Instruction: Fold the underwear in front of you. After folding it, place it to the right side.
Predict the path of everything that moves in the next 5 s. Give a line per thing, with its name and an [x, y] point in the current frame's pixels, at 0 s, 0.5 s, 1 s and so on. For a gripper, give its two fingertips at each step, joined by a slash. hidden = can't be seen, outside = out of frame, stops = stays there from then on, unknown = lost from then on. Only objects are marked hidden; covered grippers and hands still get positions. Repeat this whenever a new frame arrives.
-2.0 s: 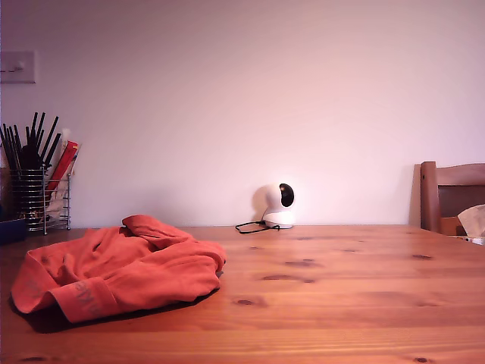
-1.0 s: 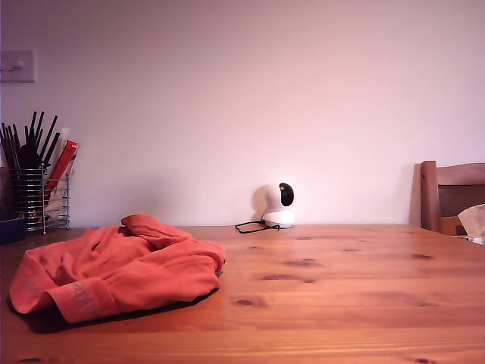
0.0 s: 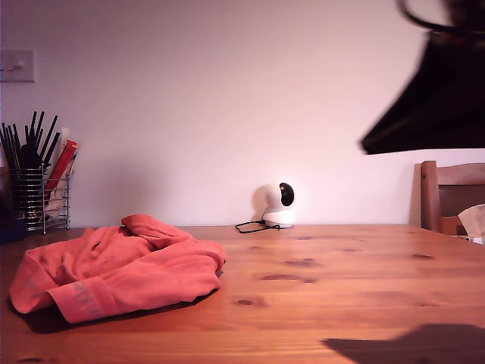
red underwear: [121, 269] [121, 269] [184, 274] [229, 278] [229, 278] [229, 278] [229, 278] [228, 278] [245, 276] [258, 250] [272, 228]
robot's left gripper: [14, 221]/[14, 221] [81, 247]/[82, 247] [150, 297]/[150, 297] [250, 243]/[251, 243] [241, 238]/[241, 238] [173, 227]/[173, 227] [141, 247]/[163, 238] [118, 301]/[145, 299] [170, 282]/[173, 280] [237, 177]/[238, 177] [268, 134]/[269, 132]
robot's right gripper: [366, 146]/[366, 147] [307, 195]/[308, 195] [293, 172]/[294, 173] [318, 210]/[318, 210] [301, 215]/[302, 216] [301, 214]/[303, 215] [296, 206]/[297, 207] [296, 206]/[297, 207] [296, 206]/[297, 207] [291, 203]/[302, 210] [282, 166]/[298, 174]

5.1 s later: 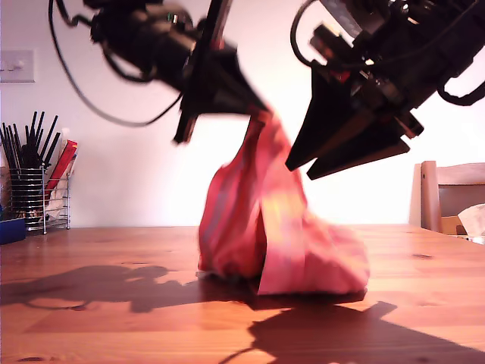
red underwear: [274, 224] [280, 213] [285, 203] [288, 188] [292, 167] [296, 160] [300, 152] [304, 142] [320, 125] [314, 127] [295, 133]
robot's left gripper: [274, 117]/[274, 116] [285, 86]/[286, 85] [293, 77]/[294, 76] [297, 70]/[297, 69] [310, 34]/[310, 32] [331, 15]/[331, 13] outside outside outside outside outside
robot's right gripper: [286, 168]/[304, 176] [283, 159]/[303, 167] [295, 164]/[318, 170] [290, 156]/[313, 162] [287, 114]/[312, 121] [283, 81]/[309, 90] [305, 107]/[329, 111] [321, 136]/[334, 138] [310, 157]/[324, 159] [315, 178]/[328, 178] [336, 203]/[337, 203]

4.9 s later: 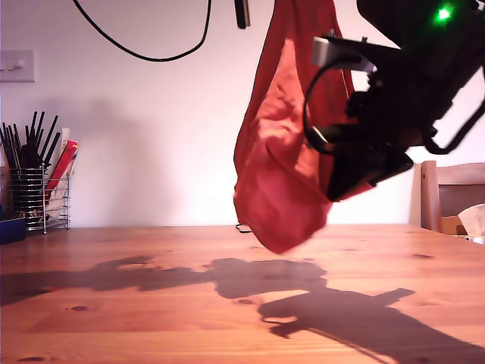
red underwear: [296, 125] [292, 176] [285, 189] [272, 177] [264, 183] [255, 208] [250, 197] [238, 196] [238, 193] [234, 217] [228, 229]
robot's left gripper: outside [278, 17]/[278, 16] [234, 71]/[234, 70] [202, 79]/[202, 78] [183, 118]/[184, 118] [173, 148]/[174, 147] [177, 128]/[177, 127] [178, 133]/[178, 133] [171, 144]/[171, 144] [169, 190]/[170, 190] [158, 232]/[158, 232]
robot's right gripper: [330, 199]/[331, 199] [370, 208]/[371, 208] [359, 159]/[360, 159] [343, 135]/[343, 135] [345, 176]/[346, 176] [326, 170]/[327, 170] [312, 164]/[313, 163] [296, 166]/[297, 166] [298, 148]/[298, 147] [296, 209]/[296, 209] [291, 249]/[292, 248]

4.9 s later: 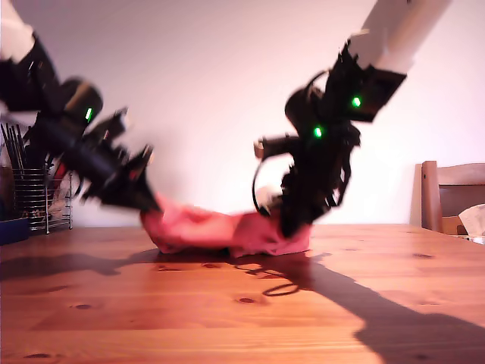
red underwear: [227, 229] [231, 227] [229, 243] [230, 259] [231, 275] [254, 280] [255, 280] stops
robot's left gripper: [164, 209]/[165, 209] [149, 226]/[149, 226] [127, 239]/[127, 239] [102, 298]/[103, 297] [98, 304]/[103, 301] [93, 226]/[109, 216] [120, 225]/[134, 216] [158, 256]/[171, 249] [171, 255]/[184, 247] stops
robot's right gripper: [286, 235]/[287, 235] [298, 219]/[299, 219] [313, 251]/[313, 250] [330, 294]/[331, 294] [338, 308]/[348, 305] [363, 311]/[388, 308] [353, 262]/[377, 264] [346, 225]/[357, 219] [357, 268]/[358, 254] [346, 287]/[345, 278] [338, 283]/[338, 283]

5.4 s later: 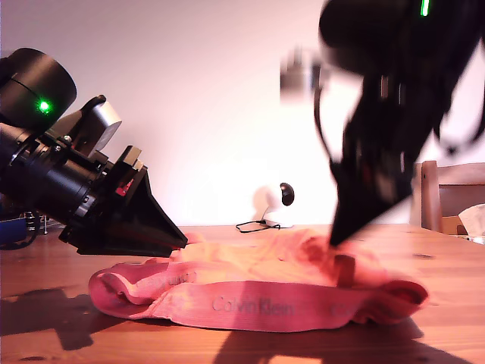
red underwear: [257, 284] [257, 284] [257, 284] [257, 284] [257, 284] [257, 284] [257, 284] [257, 284] [252, 276] [247, 268] [243, 269]
robot's left gripper: [174, 255]/[187, 246] [177, 253]/[190, 244] [199, 202]/[199, 201] [176, 186]/[177, 185] [174, 191]/[181, 192] [190, 223]/[194, 233] [175, 235]/[176, 247] [180, 250]/[181, 261] [187, 266]/[187, 267] [191, 210]/[191, 210] [187, 233]/[187, 233]
robot's right gripper: [332, 261]/[332, 260] [346, 213]/[346, 213] [345, 178]/[346, 178] [345, 191]/[346, 191] [344, 193]/[344, 193] [335, 186]/[335, 186] stops

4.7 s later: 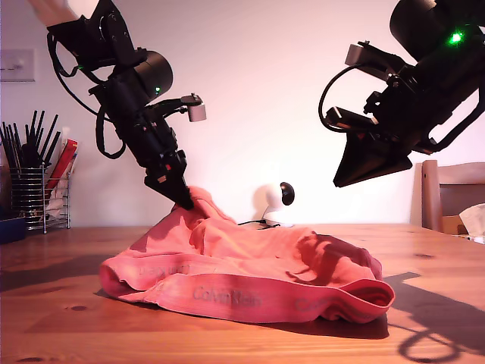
red underwear: [246, 265] [241, 271] [238, 272] [239, 271] [231, 275] [210, 285] [188, 295] [180, 299] [180, 299] [180, 301] [180, 303]
robot's left gripper: [190, 208]/[190, 209] [183, 252]/[184, 255] [172, 212]/[178, 218] [170, 221]/[177, 222] [174, 237]/[174, 236] [167, 286]/[167, 286] [104, 319]/[104, 319] [73, 327]/[73, 327] [181, 263]/[181, 263] [233, 247]/[233, 247] [266, 289]/[266, 289]
robot's right gripper: [334, 186]/[335, 186] [336, 189]/[336, 189] [336, 193]/[337, 193] [334, 192]/[334, 192] [333, 192]/[334, 192] [333, 192]/[334, 192] [337, 199]/[338, 199] [336, 195]/[337, 195] [328, 194]/[329, 194] [319, 230]/[319, 230] [327, 218]/[328, 218]

